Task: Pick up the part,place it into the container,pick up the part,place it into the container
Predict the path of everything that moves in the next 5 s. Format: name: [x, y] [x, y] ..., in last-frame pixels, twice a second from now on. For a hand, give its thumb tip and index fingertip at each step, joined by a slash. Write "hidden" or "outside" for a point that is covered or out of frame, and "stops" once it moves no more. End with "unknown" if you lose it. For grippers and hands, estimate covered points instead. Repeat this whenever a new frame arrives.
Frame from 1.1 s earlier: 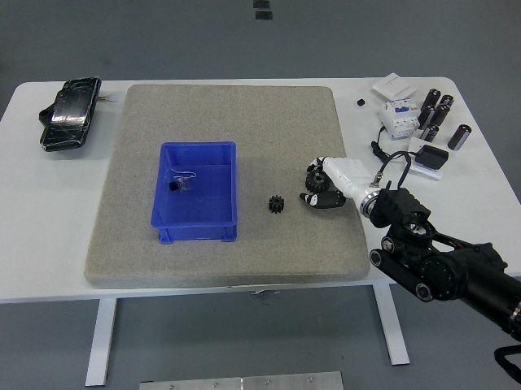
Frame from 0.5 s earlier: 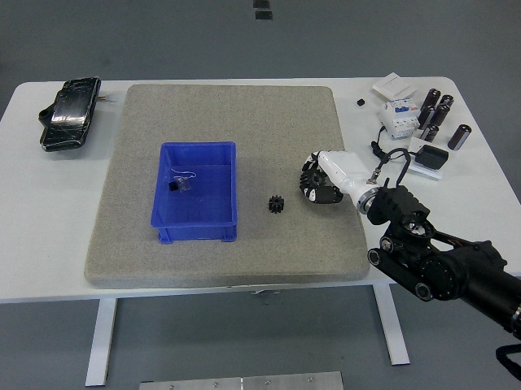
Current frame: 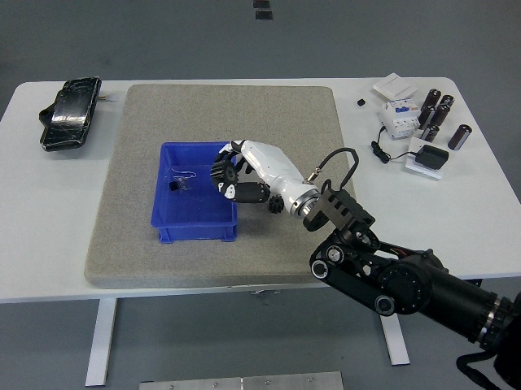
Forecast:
large black gear: [224, 173] [195, 193] [176, 214] [173, 219] stops
small black gear: [276, 204] hidden hidden [276, 204] [276, 204] [276, 204] [278, 205] [253, 181] [208, 175] [192, 195] [197, 217]
white and black robot hand: [220, 185]/[217, 160] [191, 205]/[183, 179] [190, 199]/[185, 164] [242, 176]/[243, 140] [269, 208]/[268, 176] [269, 218]/[268, 193] [275, 215]/[271, 194] [252, 192]/[246, 169] [210, 189]/[200, 164] [210, 181]/[203, 153] [238, 156]/[240, 121]

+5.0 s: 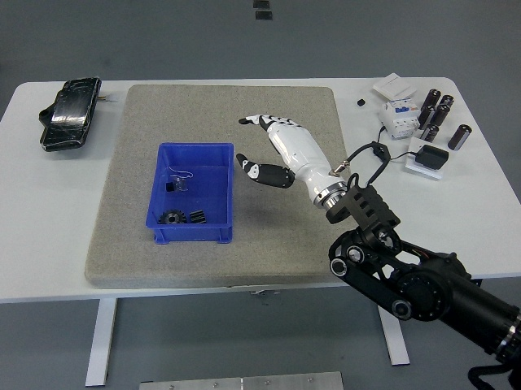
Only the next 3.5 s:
white and black robot hand: [238, 156]/[240, 121] [305, 152]/[313, 126] [327, 171]/[339, 147] [327, 170]/[342, 142] [350, 163]/[357, 134] [389, 164]/[370, 139] [401, 146]/[381, 144] [406, 157]/[384, 159]

